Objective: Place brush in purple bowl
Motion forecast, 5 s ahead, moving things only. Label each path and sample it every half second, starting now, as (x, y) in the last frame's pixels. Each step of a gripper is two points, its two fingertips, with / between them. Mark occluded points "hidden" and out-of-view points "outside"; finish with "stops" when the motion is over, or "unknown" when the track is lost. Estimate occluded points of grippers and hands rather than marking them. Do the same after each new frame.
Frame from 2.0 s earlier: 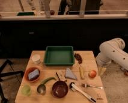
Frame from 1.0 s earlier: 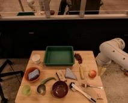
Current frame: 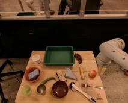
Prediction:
robot's right gripper: (99, 75)/(95, 60) (99, 75)/(95, 60) (95, 80)/(93, 65) (93, 91)/(91, 74) (91, 92)/(89, 75) (91, 93)/(89, 76) (89, 96)/(84, 79) (88, 101)/(80, 84) (85, 101)/(83, 84) (82, 100)/(85, 85) (80, 101)/(86, 87)

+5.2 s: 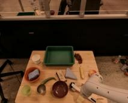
white dish brush: (82, 92) (82, 92) (82, 92) (83, 92) (82, 92) (81, 92) (80, 92) (78, 91) (77, 89) (75, 86) (74, 83)
robot's right gripper: (78, 102)/(84, 88) (76, 100)/(84, 88) (78, 98)/(88, 89) (79, 97)/(86, 91) (82, 95)/(84, 93) (82, 95)/(83, 94) (81, 93)/(81, 93) (79, 92)/(80, 92) (77, 90)/(77, 90) (74, 88)/(75, 88) (74, 84)/(75, 84)

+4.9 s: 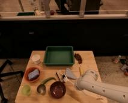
white dish brush: (74, 84) (74, 81) (72, 85) (66, 89) (60, 93) (61, 91) (61, 89) stops
robot's right gripper: (74, 85)/(75, 85) (75, 82)/(76, 81) (73, 85)/(74, 84) (66, 92)/(67, 91) (61, 93)/(62, 92) (61, 90)/(62, 89) (62, 90)/(62, 89) (61, 90)/(62, 89) (61, 90)/(62, 89) (60, 93)/(63, 87) (59, 97)/(64, 83)

